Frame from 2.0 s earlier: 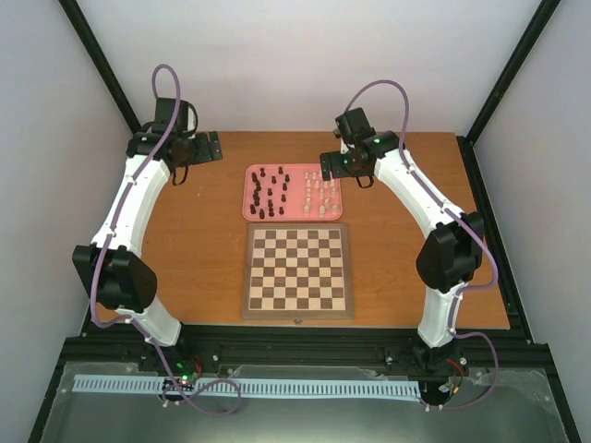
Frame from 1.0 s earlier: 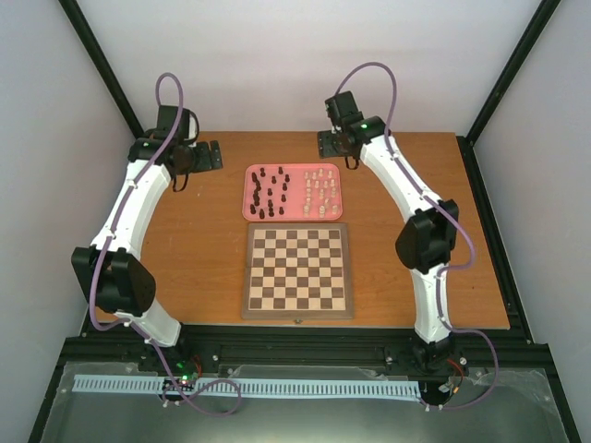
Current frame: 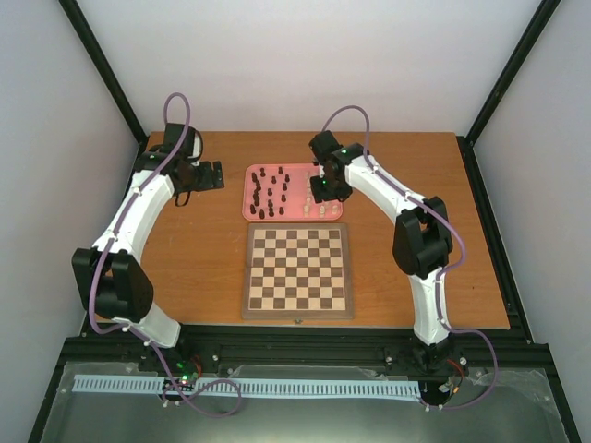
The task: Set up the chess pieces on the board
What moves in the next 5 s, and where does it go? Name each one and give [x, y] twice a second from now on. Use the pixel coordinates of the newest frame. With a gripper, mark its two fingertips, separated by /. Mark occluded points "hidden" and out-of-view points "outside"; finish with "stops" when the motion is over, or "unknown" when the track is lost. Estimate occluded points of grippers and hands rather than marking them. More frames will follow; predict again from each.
robot's right gripper: [317, 199]/[331, 197] [316, 204]/[328, 202] [316, 206]/[327, 204] [317, 207]/[326, 206] [317, 211]/[326, 210] [317, 214]/[325, 212] [319, 213]/[323, 212] [321, 203]/[325, 202] [306, 225]/[310, 223] [303, 266]/[306, 263] [288, 286]/[291, 283]

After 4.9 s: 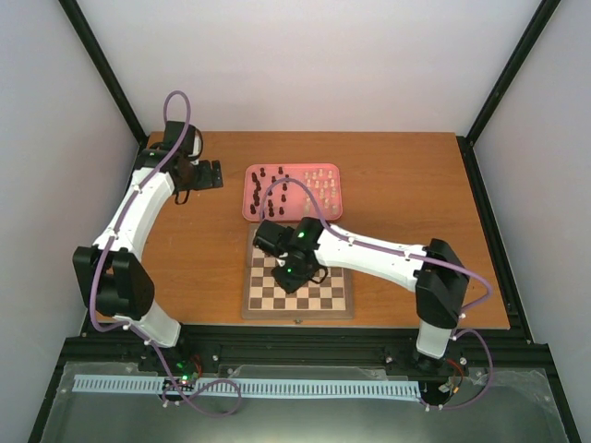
robot's right gripper: [291, 283]/[294, 281] [284, 291]/[287, 288] [289, 301]/[292, 298] [287, 300]/[291, 298] [288, 300]/[291, 298] [288, 300]/[291, 297] [288, 301]/[291, 298] [288, 301]/[292, 298] [288, 305]/[295, 298] [279, 299]/[298, 283] [299, 203]/[318, 197]

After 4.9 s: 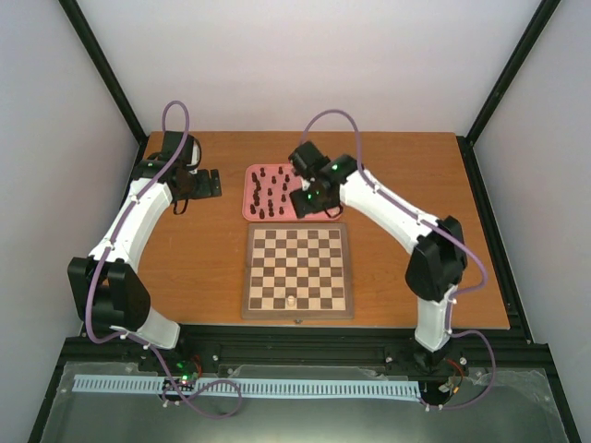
robot's right gripper: [296, 212]/[317, 205] [299, 200]/[314, 195] [300, 204]/[313, 199] [303, 208]/[312, 205] [305, 208]/[308, 207] [308, 207]/[311, 206] [314, 228]/[317, 226] [304, 283]/[307, 281] [299, 296]/[302, 294] stops

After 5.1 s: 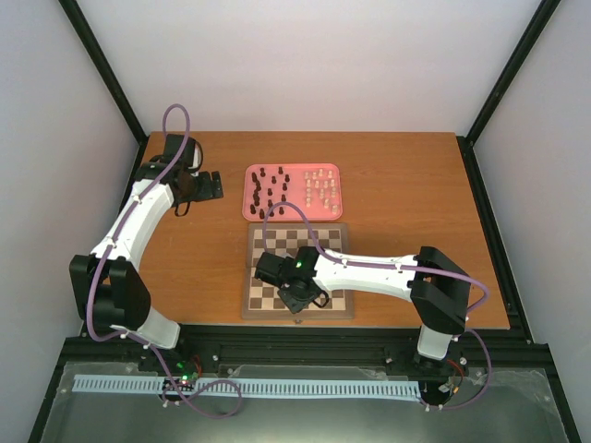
robot's right gripper: [300, 297]/[303, 295] [298, 298]/[304, 293] [300, 297]/[306, 293] [301, 299]/[305, 295] [300, 300]/[306, 294] [299, 297]/[309, 288] [297, 293]/[308, 283] [296, 286]/[308, 276] [298, 280]/[310, 271] [300, 289]/[311, 281] [301, 293]/[312, 284]

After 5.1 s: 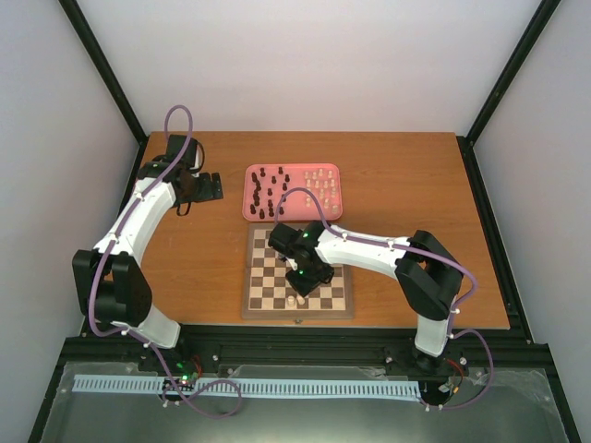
robot's right gripper: [301, 292]/[313, 284] [303, 289]/[315, 281] [297, 286]/[308, 278] [297, 290]/[309, 282] [300, 293]/[311, 285] [300, 292]/[311, 284] [298, 289]/[309, 281] [299, 291]/[310, 283] [300, 288]/[311, 280] [296, 273]/[307, 265] [295, 287]/[306, 279]

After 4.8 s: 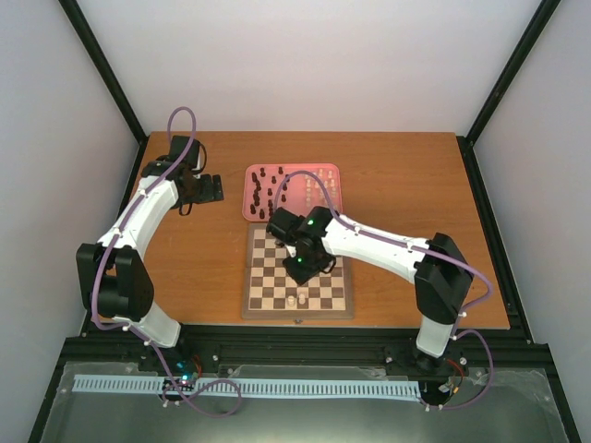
robot's right gripper: [298, 280]/[309, 272] [297, 293]/[308, 285] [296, 295]/[306, 288] [298, 299]/[307, 292] [300, 297]/[305, 293] [301, 298]/[305, 295] [302, 300]/[305, 297] [300, 299]/[304, 295] [300, 299]/[305, 296] [300, 300]/[307, 294] [299, 297]/[308, 289]

